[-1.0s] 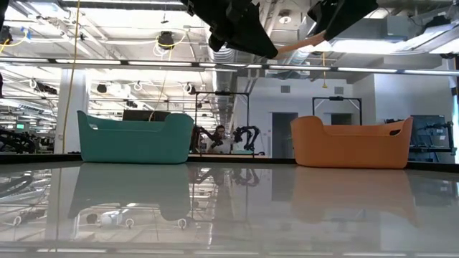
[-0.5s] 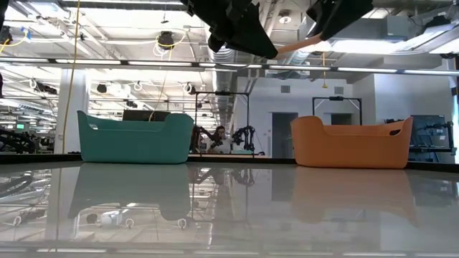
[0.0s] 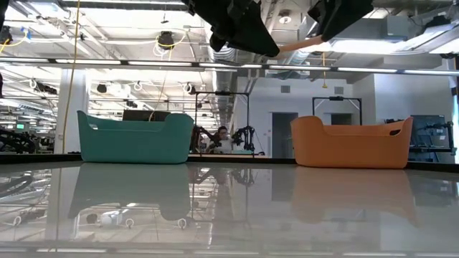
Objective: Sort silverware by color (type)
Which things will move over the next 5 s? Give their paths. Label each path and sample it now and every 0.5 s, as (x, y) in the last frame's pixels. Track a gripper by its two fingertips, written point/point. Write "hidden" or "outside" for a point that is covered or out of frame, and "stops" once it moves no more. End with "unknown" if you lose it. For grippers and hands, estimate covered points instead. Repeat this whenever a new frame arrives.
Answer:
orange-handled utensil: (296, 46) (307, 62) (303, 37) (318, 40) (326, 61) (330, 94) (333, 114) hidden hidden hidden hidden
robot's left gripper: (275, 52)/(277, 51) (257, 42)/(264, 41) (197, 14)/(197, 10) (148, 16)/(139, 5) (131, 12)/(121, 0) (137, 27)/(135, 18) (134, 34)/(138, 25) (134, 34)/(138, 25) (136, 21)/(133, 11) outside (110, 6)/outside
robot's right gripper: (323, 42)/(317, 45) (334, 53)/(330, 56) (326, 29)/(328, 33) (331, 33)/(337, 37) (334, 52)/(340, 54) (352, 103)/(357, 104) (359, 118)/(361, 117) (372, 113)/(375, 106) (329, 44)/(339, 61) outside/(307, 9) (301, 27)/(302, 38)

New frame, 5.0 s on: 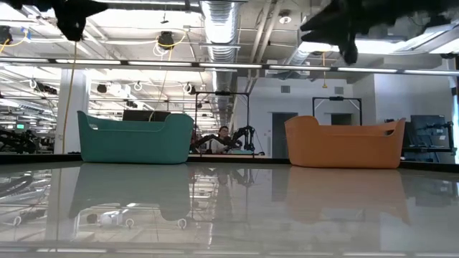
robot's left gripper: (110, 6)/outside (113, 30)/(108, 13) (114, 53)/(111, 43) (111, 71)/(111, 71) (109, 81)/(109, 80) (102, 97)/(102, 97) stops
robot's right gripper: (301, 27)/(302, 38) (324, 57)/(324, 57) (347, 81)/(347, 81) (354, 80)/(354, 81) (355, 84)/(354, 85) stops

